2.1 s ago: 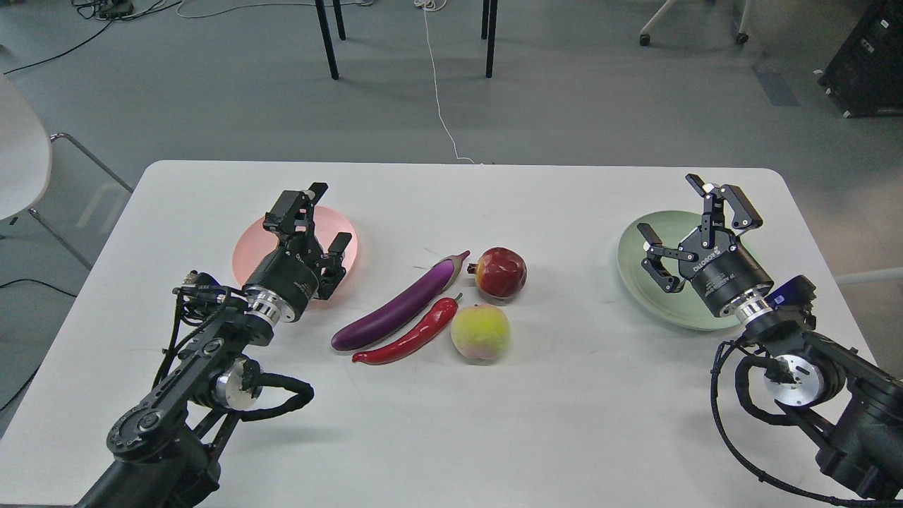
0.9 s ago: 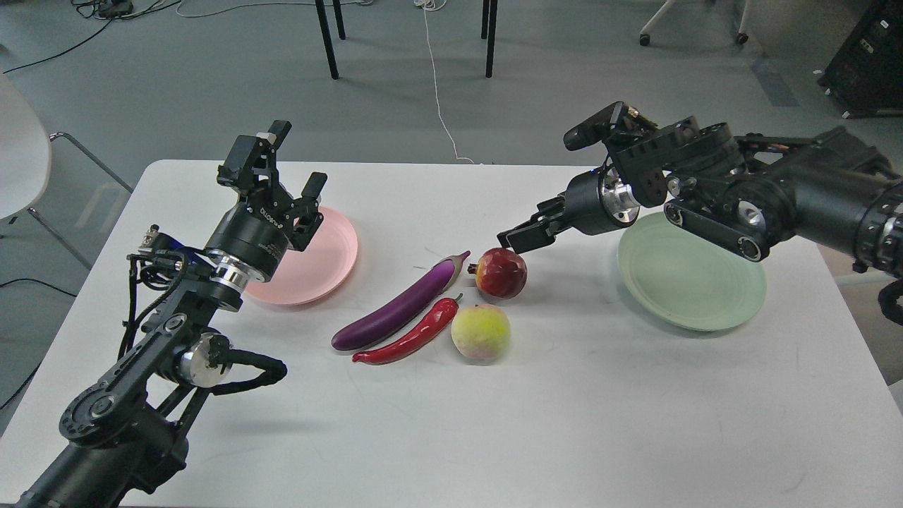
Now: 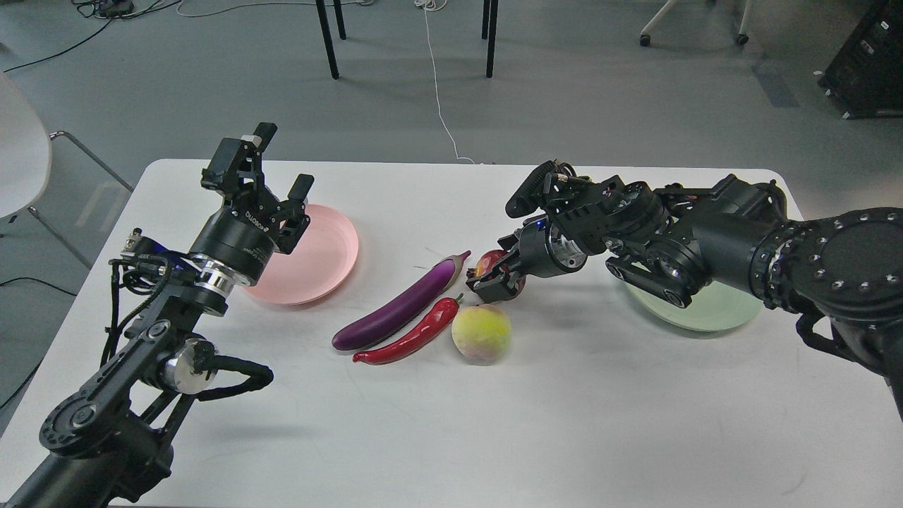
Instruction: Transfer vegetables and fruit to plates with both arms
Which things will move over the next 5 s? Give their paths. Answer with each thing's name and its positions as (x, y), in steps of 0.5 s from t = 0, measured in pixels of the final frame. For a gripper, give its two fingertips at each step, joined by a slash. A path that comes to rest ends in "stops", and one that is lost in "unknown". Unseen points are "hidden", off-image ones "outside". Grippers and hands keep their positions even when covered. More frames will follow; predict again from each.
red pomegranate: (499, 274) (514, 255) (603, 168) (730, 228) (727, 234) (732, 243) hidden hidden hidden hidden (713, 246)
yellow-green peach: (481, 333) (481, 333) (481, 333) (481, 333) (481, 333) (481, 333) (481, 333) (481, 333) (483, 327) (517, 300) (657, 252)
robot's right gripper: (472, 286)/(499, 252) (488, 259)/(497, 246) (623, 160)/(637, 145) (715, 235)/(735, 218) (699, 248)/(737, 214) (594, 193)/(631, 163) (475, 288)/(499, 243) (470, 342)/(488, 294) (452, 350)/(465, 317) (475, 273)/(482, 258) (635, 246)/(647, 231)

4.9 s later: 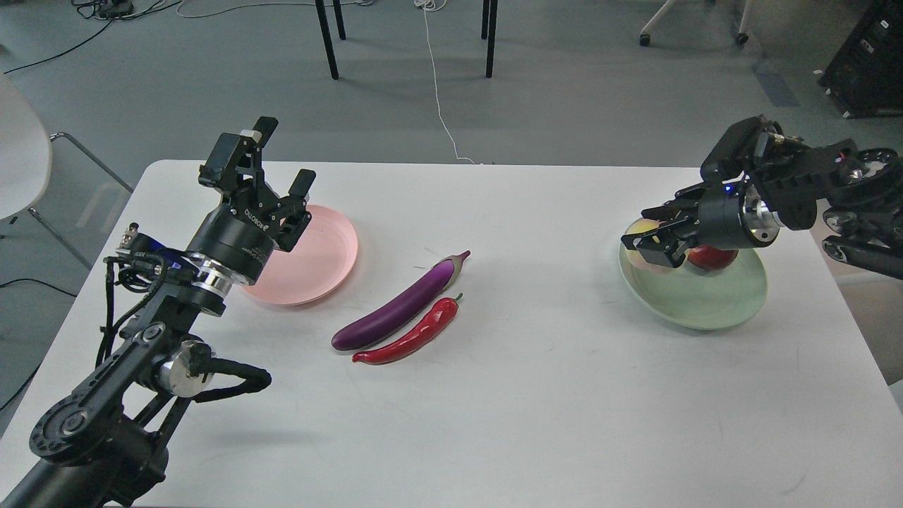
yellow-green peach: (653, 246) (676, 282) stops
purple eggplant: (401, 306) (401, 306) (401, 306) (401, 306) (401, 306) (401, 306) (401, 306) (402, 301) (401, 237) (297, 219) (262, 226)
robot's left gripper: (276, 122)/(315, 171) (276, 122)/(315, 171) (280, 120)/(319, 169) (344, 153)/(357, 195) (439, 307)/(407, 269) (413, 299)/(392, 273) (409, 317)/(389, 292) (394, 313)/(390, 309) (394, 253)/(390, 247) (278, 224)/(271, 219) (264, 245)/(238, 230)
robot's right gripper: (620, 235)/(631, 222) (650, 282)/(681, 248) (636, 178)/(677, 156) (751, 126)/(716, 182) (740, 174)/(699, 227) (770, 166)/(726, 220) (774, 160)/(729, 214) (775, 159)/(730, 213) (777, 155)/(731, 209) (774, 158)/(729, 212) (774, 165)/(729, 219)

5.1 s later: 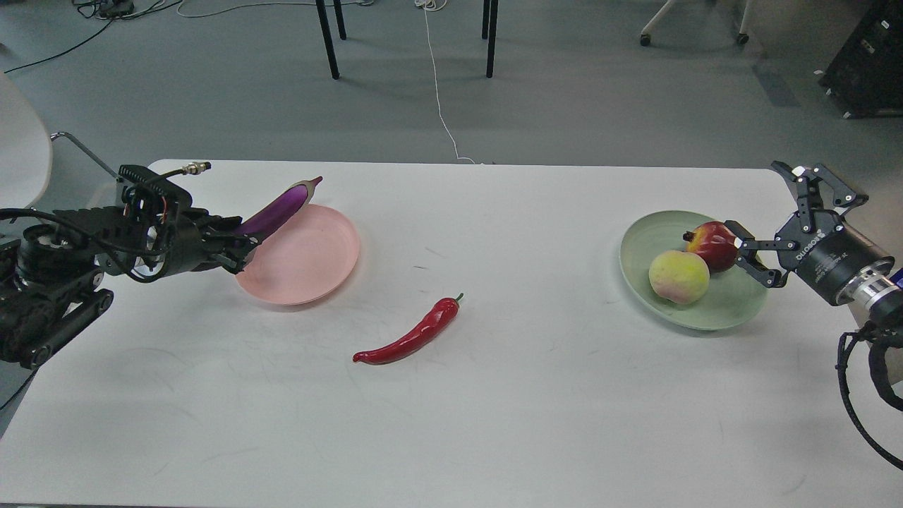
purple eggplant: (258, 229) (274, 257) (261, 250) stops
red chili pepper: (412, 336) (412, 336) (412, 336) (412, 336) (412, 336) (412, 333) (408, 317) (379, 270) (315, 260) (317, 275) (317, 275)
robot's left gripper: (267, 250)/(228, 227) (288, 227)/(246, 199) (429, 308)/(400, 263) (443, 348)/(412, 310) (435, 339)/(409, 312) (432, 335)/(414, 316) (430, 324)/(427, 321) (400, 268)/(396, 264) (335, 260)/(318, 245) (341, 250)/(304, 216) (382, 101)/(369, 137)
robot's right gripper: (775, 165)/(730, 219) (777, 165)/(732, 218) (784, 164)/(738, 218) (788, 164)/(742, 218) (799, 161)/(752, 216) (800, 161)/(753, 216) (800, 161)/(753, 215) (800, 161)/(753, 215) (797, 162)/(750, 216) (799, 161)/(752, 215) (808, 94)/(751, 150)

